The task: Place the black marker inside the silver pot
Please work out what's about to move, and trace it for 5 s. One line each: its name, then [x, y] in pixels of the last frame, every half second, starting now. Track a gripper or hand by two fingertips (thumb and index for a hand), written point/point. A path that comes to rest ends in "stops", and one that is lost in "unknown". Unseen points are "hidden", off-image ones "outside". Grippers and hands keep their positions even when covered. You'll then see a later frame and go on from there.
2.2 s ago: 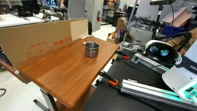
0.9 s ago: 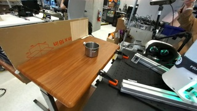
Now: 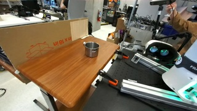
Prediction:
black marker: [90, 46] [90, 46] [90, 46] [90, 46] [90, 46] [90, 46] [90, 46] [90, 46] [90, 46] [90, 46] [90, 41]
human hand: [170, 5]/[167, 8] [159, 12]/[155, 15] [150, 20]/[146, 22] [144, 26]/[140, 28] [139, 31]/[135, 33] [136, 34]/[132, 36] [134, 37]/[130, 39] [132, 38]/[128, 41] [132, 39]/[127, 42] [132, 39]/[128, 42] [136, 34]/[131, 37]
gripper: outside outside outside [100, 16]/[89, 15] [99, 25]/[89, 25] [97, 32]/[88, 33] [97, 36]/[87, 37] [95, 39]/[86, 41] [94, 41]/[85, 43] [91, 44]/[87, 45] [89, 43]/[87, 44]

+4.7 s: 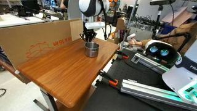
black marker: [90, 46] [89, 39] [88, 33] [88, 29] [88, 26] [88, 25] [90, 30] [93, 36] [94, 40] [94, 44] [92, 46]
human hand: [132, 38]/[128, 41] [137, 31]/[132, 35] [142, 25]/[137, 28] [147, 25]/[141, 29] [152, 26]/[146, 29] [155, 28]/[150, 30] [153, 31]/[148, 34] [151, 35]/[146, 37] [149, 38]/[145, 40] stops
gripper: [90, 44]/[87, 45] [87, 41]/[85, 41] [85, 29]/[83, 29] [82, 19]/[80, 19] [84, 18]/[81, 18] [86, 20]/[83, 21] [87, 25]/[85, 26] [90, 30]/[88, 31] [91, 34]/[89, 35] [92, 39]/[90, 40] [94, 39]/[88, 42]

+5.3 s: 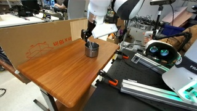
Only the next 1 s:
human hand: [149, 36]/[144, 38] [156, 25]/[151, 27] outside
gripper: [96, 38]/[86, 41] [91, 31]/[79, 33] [87, 23]/[74, 25]

